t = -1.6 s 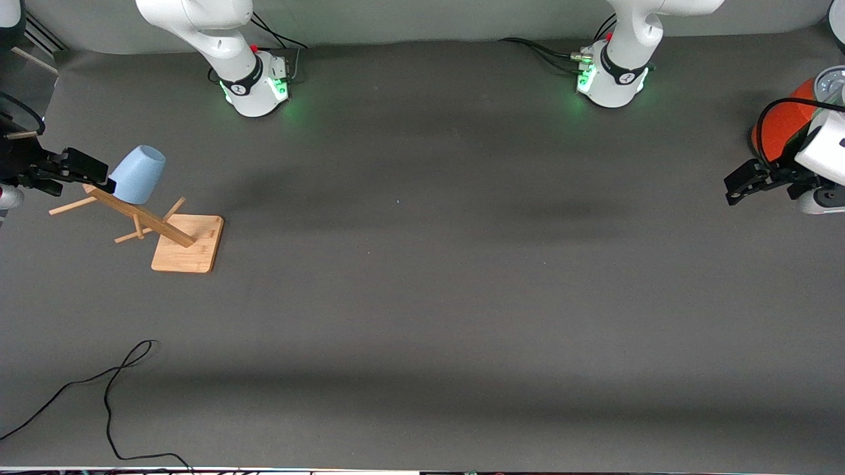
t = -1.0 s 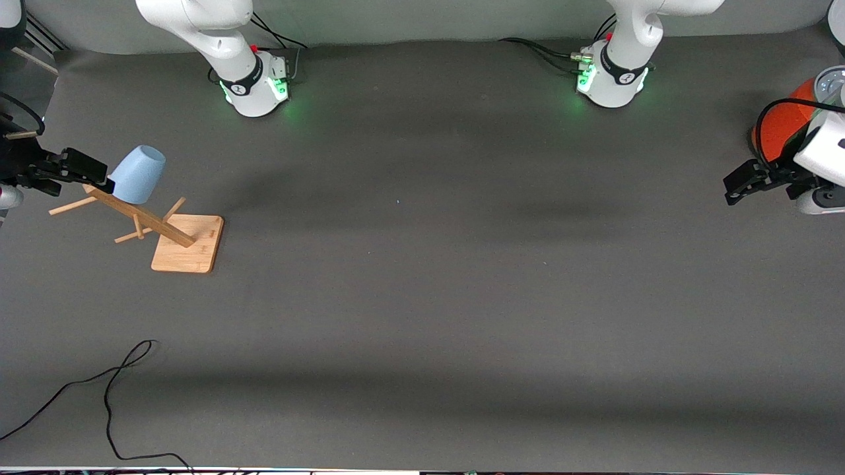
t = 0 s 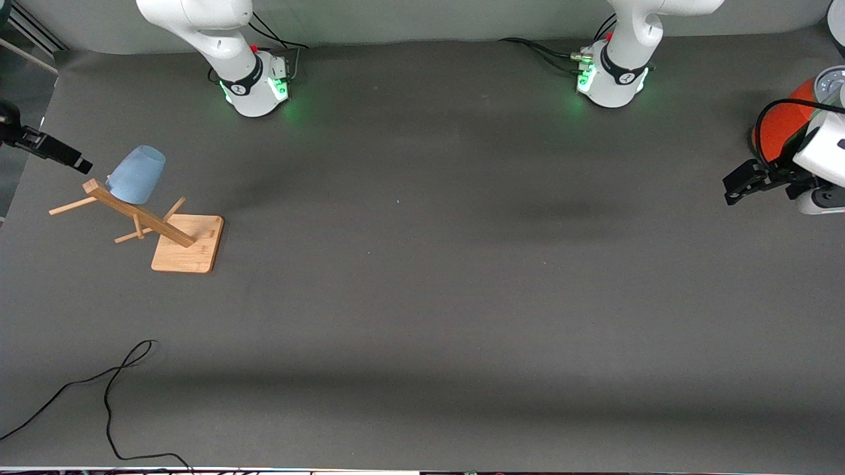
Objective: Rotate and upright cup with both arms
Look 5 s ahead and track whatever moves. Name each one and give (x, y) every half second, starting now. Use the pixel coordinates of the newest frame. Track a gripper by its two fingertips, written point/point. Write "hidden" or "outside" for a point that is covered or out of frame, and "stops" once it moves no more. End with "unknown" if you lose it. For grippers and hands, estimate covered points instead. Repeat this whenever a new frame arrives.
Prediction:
light blue cup: (136, 174) (138, 175) (139, 175) (140, 175) (140, 175) (143, 170) (160, 151) (192, 129) (285, 147) (381, 170) (443, 197)
robot's right gripper: (51, 155)/(88, 169) (61, 156)/(76, 183) (109, 166)/(125, 193) (125, 167)/(143, 194) (126, 168)/(142, 194) (128, 169)/(142, 191) (142, 140)/(158, 164) (179, 121)/(194, 146) (271, 132)/(281, 164) (379, 153)/(384, 185) (435, 184)/(436, 213)

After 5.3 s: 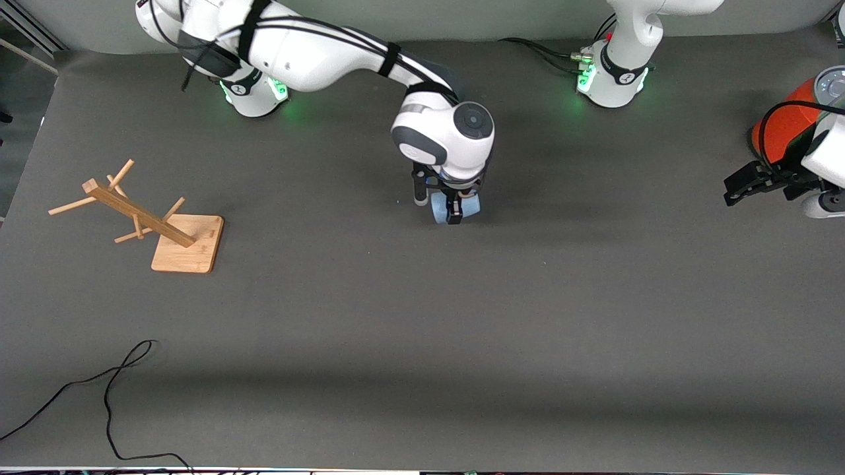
light blue cup: (456, 206) (461, 215) (462, 218) (464, 227) (466, 237) (466, 238) (466, 237) hidden (466, 235) stops
robot's left gripper: (729, 201)/(785, 196) (725, 202)/(780, 198) (726, 200)/(781, 196) (727, 193)/(782, 189) (729, 190)/(785, 186) (713, 185)/(767, 182) (610, 197)/(664, 192) (485, 241)/(533, 230) (440, 249)/(480, 245) (433, 246)/(465, 246) (448, 240)/(475, 248)
robot's right gripper: (448, 192)/(449, 219) (454, 203)/(456, 228) (452, 204)/(455, 235) (456, 195)/(458, 227) (412, 145)/(417, 187) (254, 134)/(277, 179) (88, 160)/(128, 194) (45, 198)/(91, 212) (38, 221)/(90, 222) stops

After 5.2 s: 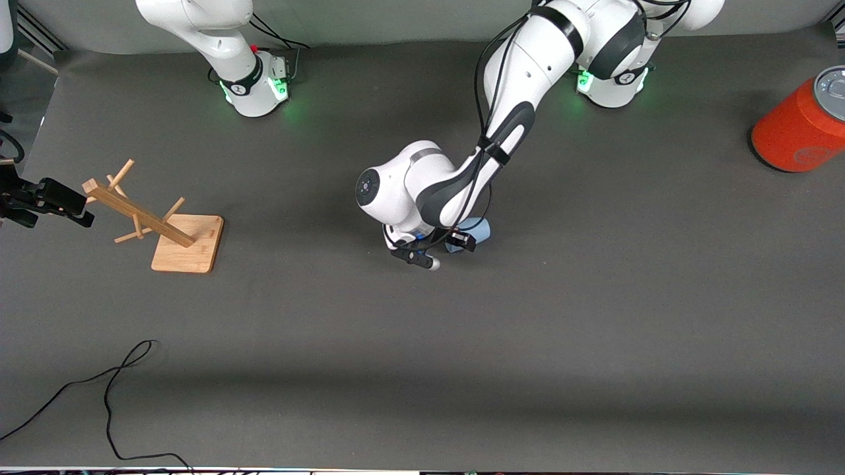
light blue cup: (467, 235) (472, 232) (492, 237) (478, 249) (461, 262) (445, 269) (439, 265) stops
robot's left gripper: (454, 241)/(473, 247) (469, 243)/(472, 245) (503, 235)/(507, 235) (498, 252)/(502, 250) (474, 265)/(477, 263) (458, 268)/(461, 266) (449, 266)/(456, 263) (443, 275)/(474, 257) (533, 286)/(577, 268) (680, 268)/(731, 254) (730, 232)/(782, 221)

